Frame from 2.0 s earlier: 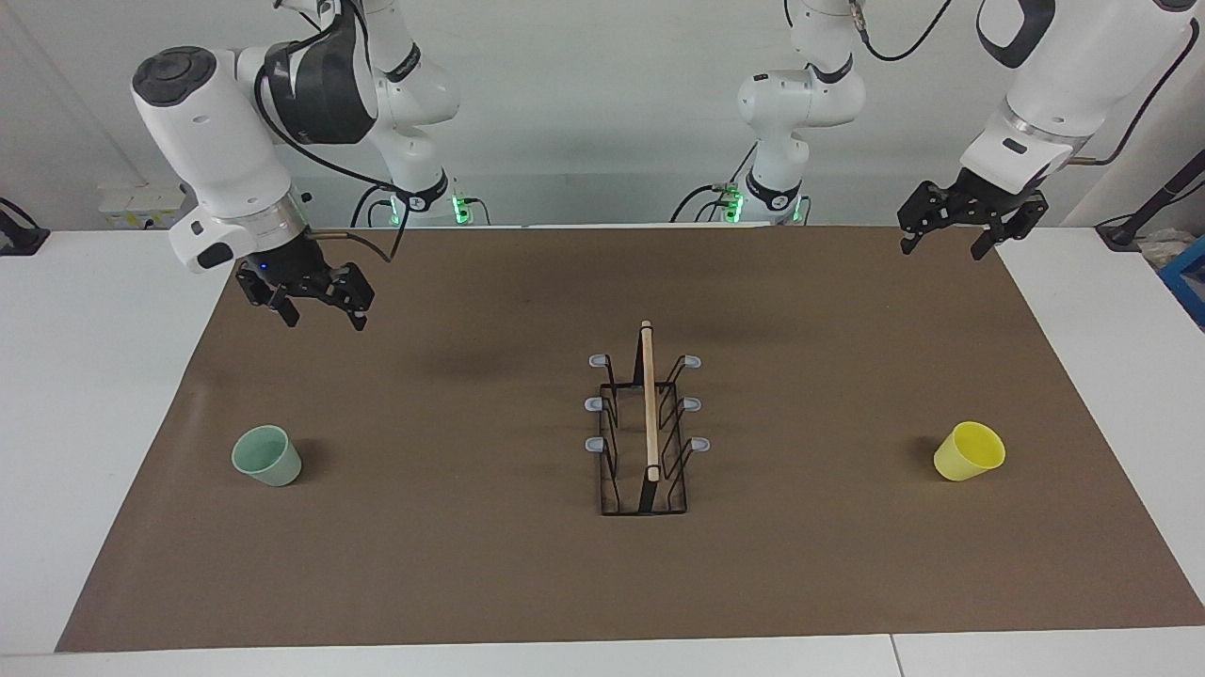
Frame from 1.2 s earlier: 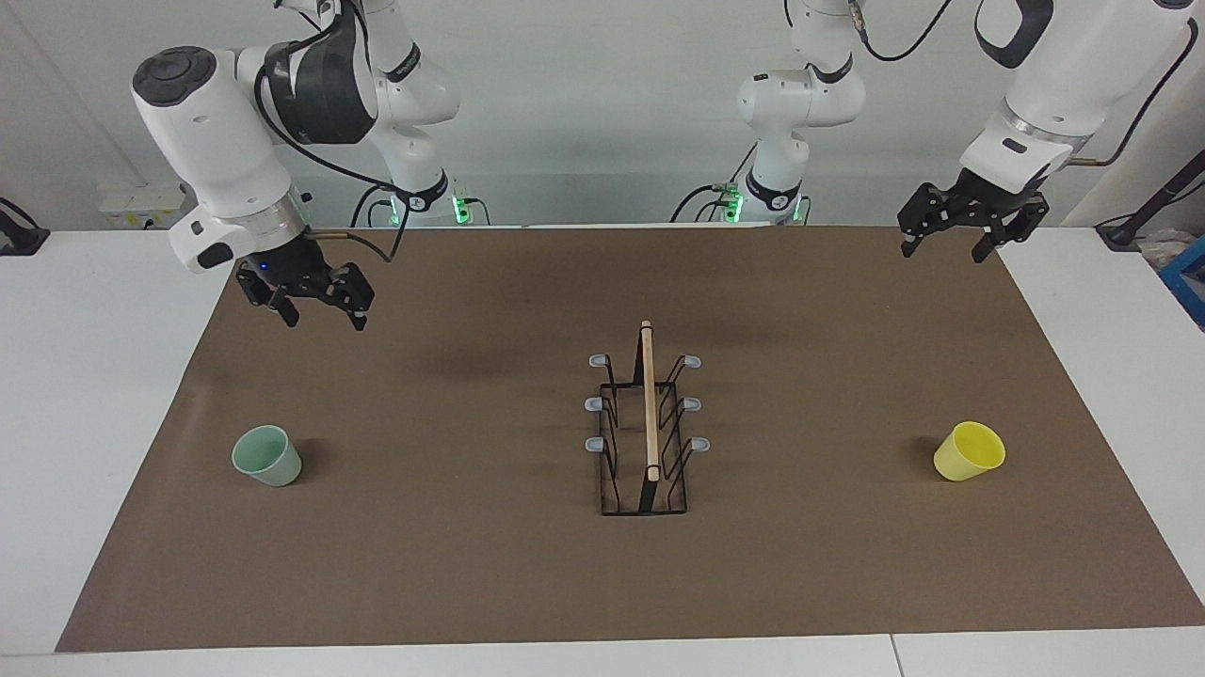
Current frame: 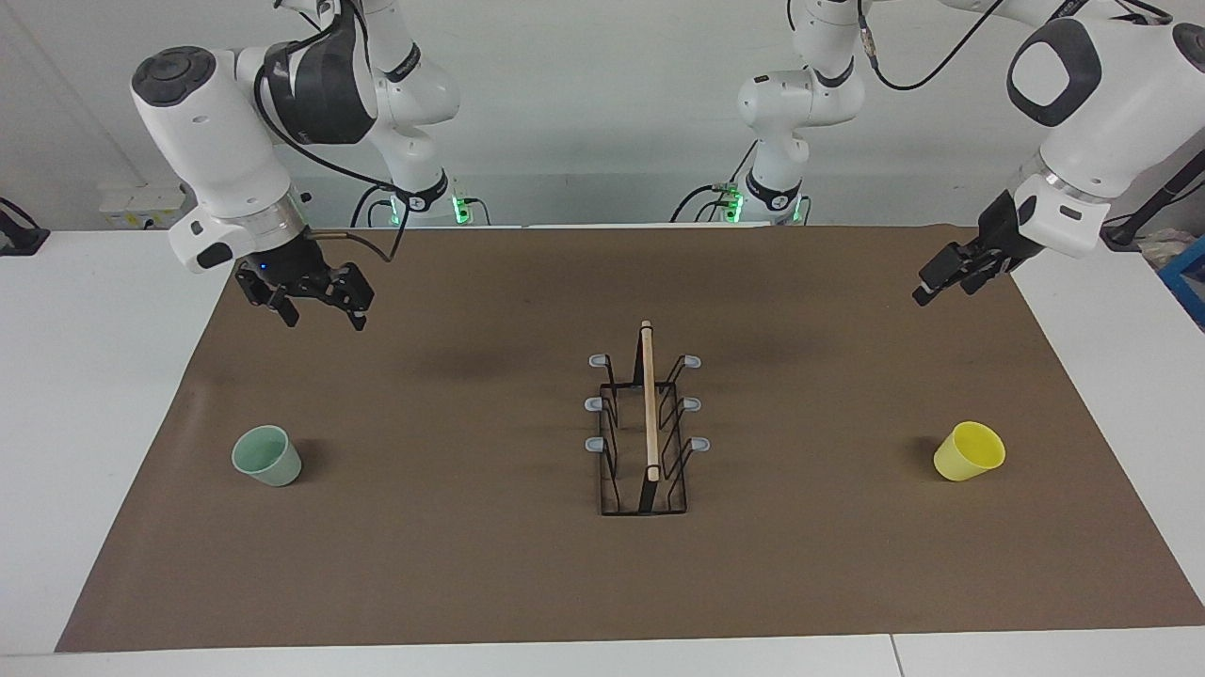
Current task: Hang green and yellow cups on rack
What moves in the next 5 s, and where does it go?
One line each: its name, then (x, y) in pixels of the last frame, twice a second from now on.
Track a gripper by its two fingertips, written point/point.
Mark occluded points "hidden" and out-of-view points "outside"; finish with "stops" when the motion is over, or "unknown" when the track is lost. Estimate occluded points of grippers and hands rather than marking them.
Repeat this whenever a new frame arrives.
yellow cup: (968, 451) (968, 451) (968, 451) (968, 451) (968, 451) (967, 451) (965, 451) (957, 453) (940, 457) (922, 438) (889, 400)
robot's left gripper: (925, 306)/(964, 292) (957, 364)/(965, 333) (999, 428)/(981, 383) (1040, 460)/(1011, 415) (1024, 468)/(991, 423) (1006, 463)/(969, 420) (980, 479)/(935, 440) (974, 486)/(927, 448) (951, 492)/(921, 466) (944, 489)/(927, 461) (909, 441)/(907, 413)
robot's right gripper: (295, 319)/(357, 323) (314, 312)/(377, 314) (257, 332)/(325, 314) (281, 378)/(324, 343) (298, 421)/(307, 373) (332, 451)/(330, 404) (316, 476)/(308, 430) (284, 486)/(272, 443) (266, 493)/(252, 452) stops

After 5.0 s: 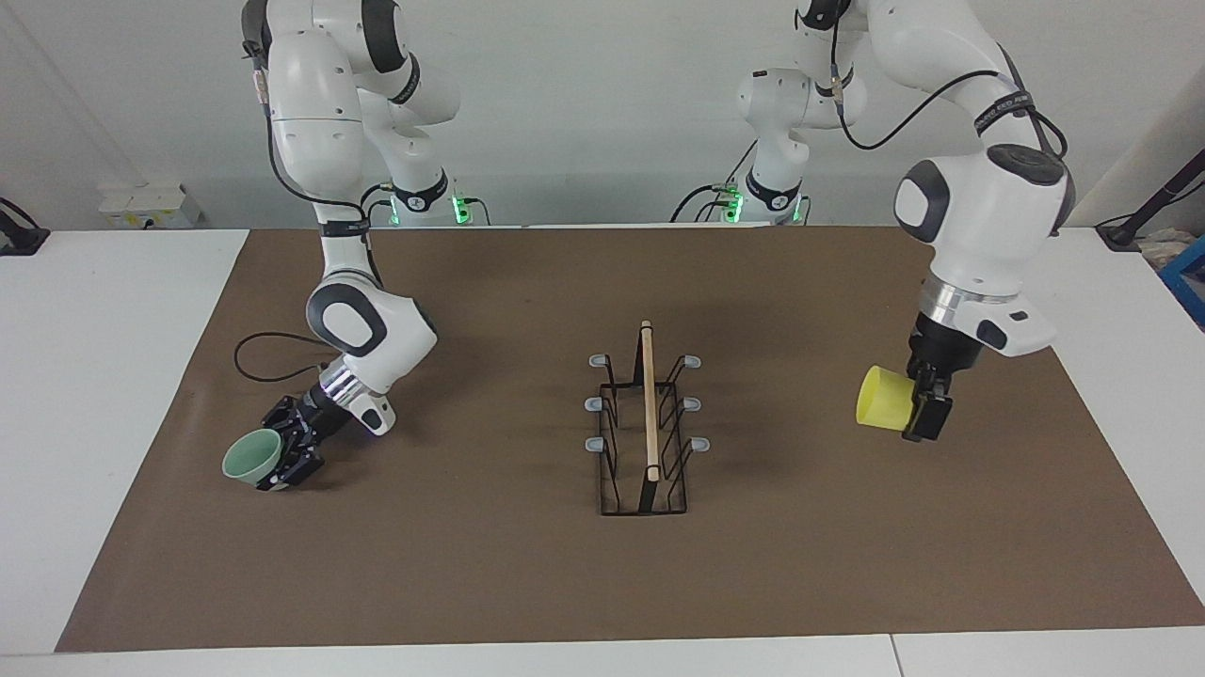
green cup: (258, 459) (261, 443) (306, 412) (378, 377) (422, 319) (410, 298) (390, 281) (478, 310) (574, 325) (593, 354) (606, 360)
yellow cup: (891, 401) (811, 376) (743, 348) (717, 356) (688, 373) stops
robot's left gripper: (912, 442)/(909, 415) (817, 414)/(833, 388) (739, 379)/(765, 358) (721, 391)/(748, 370) (681, 381)/(720, 354) (714, 378)/(763, 351) (808, 373)/(863, 354) (875, 347)/(936, 339) (923, 325)/(984, 324) (931, 272)/(996, 273) (925, 259)/(988, 262)
robot's right gripper: (260, 489)/(250, 460) (260, 476)/(256, 447) (303, 438)/(315, 409) (366, 410)/(385, 379) (423, 347)/(442, 312) (405, 315)/(421, 277) (412, 304)/(429, 267) (488, 333)/(506, 297) (580, 347)/(600, 312) (601, 378)/(620, 346) (612, 382)/(631, 350)

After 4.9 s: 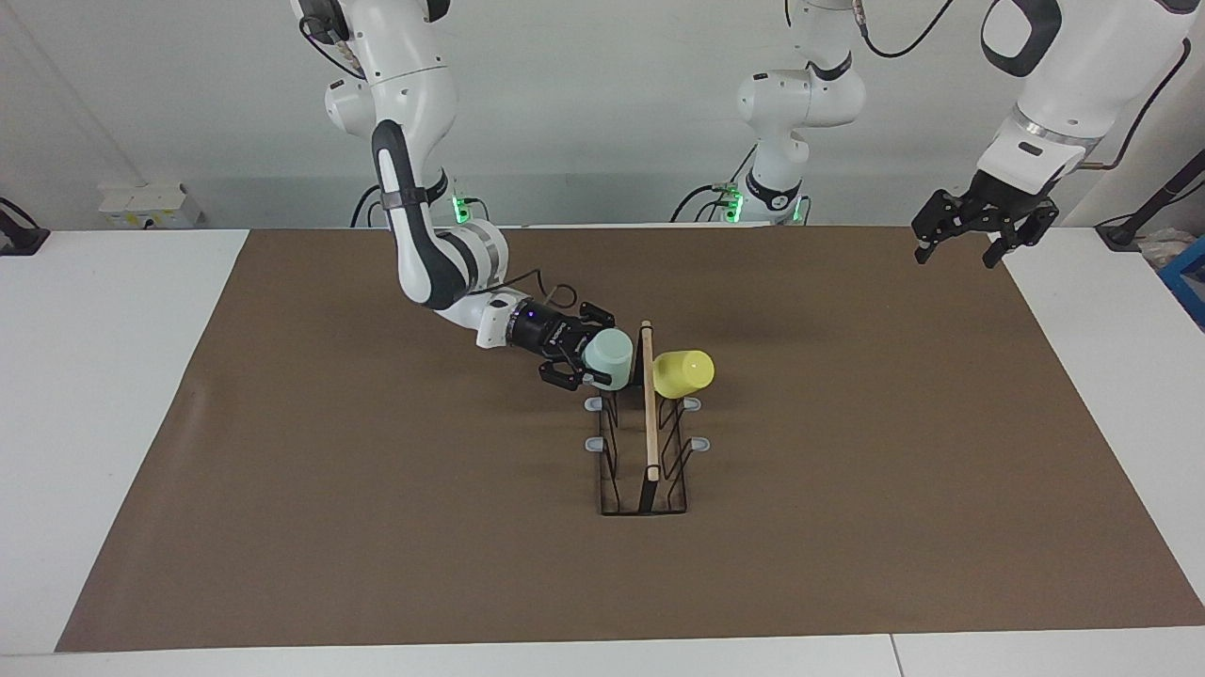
robot's right gripper: (613, 380)/(632, 348) (601, 394)/(627, 350) (598, 396)/(623, 353) (576, 383)/(602, 343) (485, 399)/(510, 359) (417, 401)/(438, 355) (354, 378)/(373, 326) (298, 366)/(341, 315) (282, 333)/(343, 297) (292, 302)/(357, 282) (289, 294)/(356, 280)

